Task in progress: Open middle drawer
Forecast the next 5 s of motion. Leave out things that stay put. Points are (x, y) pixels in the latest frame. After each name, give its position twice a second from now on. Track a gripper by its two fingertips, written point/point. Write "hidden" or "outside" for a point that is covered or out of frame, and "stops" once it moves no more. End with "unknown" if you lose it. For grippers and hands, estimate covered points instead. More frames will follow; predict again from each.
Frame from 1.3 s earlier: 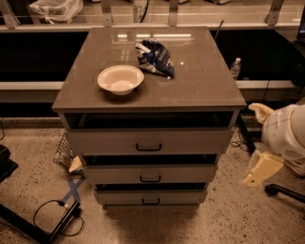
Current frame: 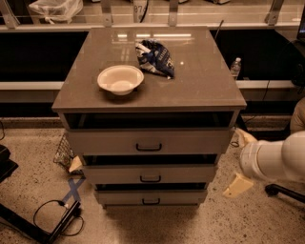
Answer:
robot gripper: (236, 130)/(224, 195) (234, 148)/(220, 206) (227, 160)/(215, 213) (221, 168)/(209, 218) (215, 166)/(206, 216) (203, 160)/(195, 209) (198, 158)/(192, 205) (197, 158)/(190, 199) (196, 160)/(191, 188) (195, 162)/(191, 179) (195, 163)/(190, 178)

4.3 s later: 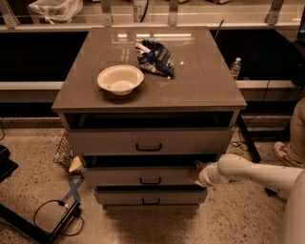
robot gripper: (195, 162)/(192, 180) (195, 163)/(190, 178) (195, 163)/(190, 178) (195, 163)/(190, 178) (195, 163)/(190, 178) (195, 163)/(190, 178) (194, 163)/(191, 181) (196, 162)/(188, 195) (197, 157)/(188, 202) (195, 163)/(187, 194) (195, 173)/(190, 193)

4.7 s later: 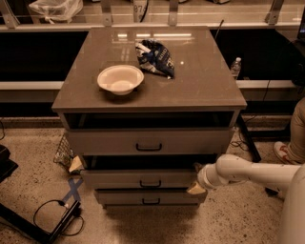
gray drawer with black handle: (150, 176) (150, 181) (150, 184) (150, 188) (150, 189) stops
robot gripper: (194, 164)/(187, 192) (195, 177)/(192, 194) (196, 186)/(194, 200) (197, 194)/(196, 206) (197, 197)/(196, 209) (197, 201)/(197, 213) (197, 202)/(197, 214) (197, 202)/(197, 214) (197, 202)/(197, 214) (197, 202)/(197, 214) (199, 194)/(199, 226)

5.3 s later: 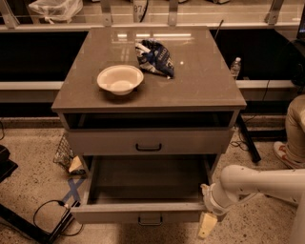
gray drawer with black handle: (150, 191) (150, 191) (150, 191) (150, 191) (150, 191) (150, 191) (150, 191) (150, 191) (150, 191) (150, 196) (150, 200)
robot gripper: (202, 185)/(201, 237) (204, 182)/(202, 233) (208, 173)/(204, 220) (207, 168)/(204, 185) (207, 173)/(205, 178) (205, 177)/(203, 182) (202, 177)/(200, 182) (196, 184)/(194, 189) (192, 195)/(190, 201) (189, 204)/(188, 210) (187, 211)/(186, 217)

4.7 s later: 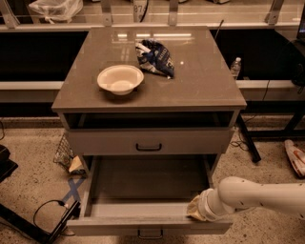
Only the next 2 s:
gray drawer with black handle: (150, 198) (150, 201) (150, 203) (150, 206) (150, 214)
robot gripper: (189, 207)/(187, 213) (186, 213)/(185, 219) (186, 215)/(184, 221) (187, 210)/(184, 227) (192, 194)/(185, 242)

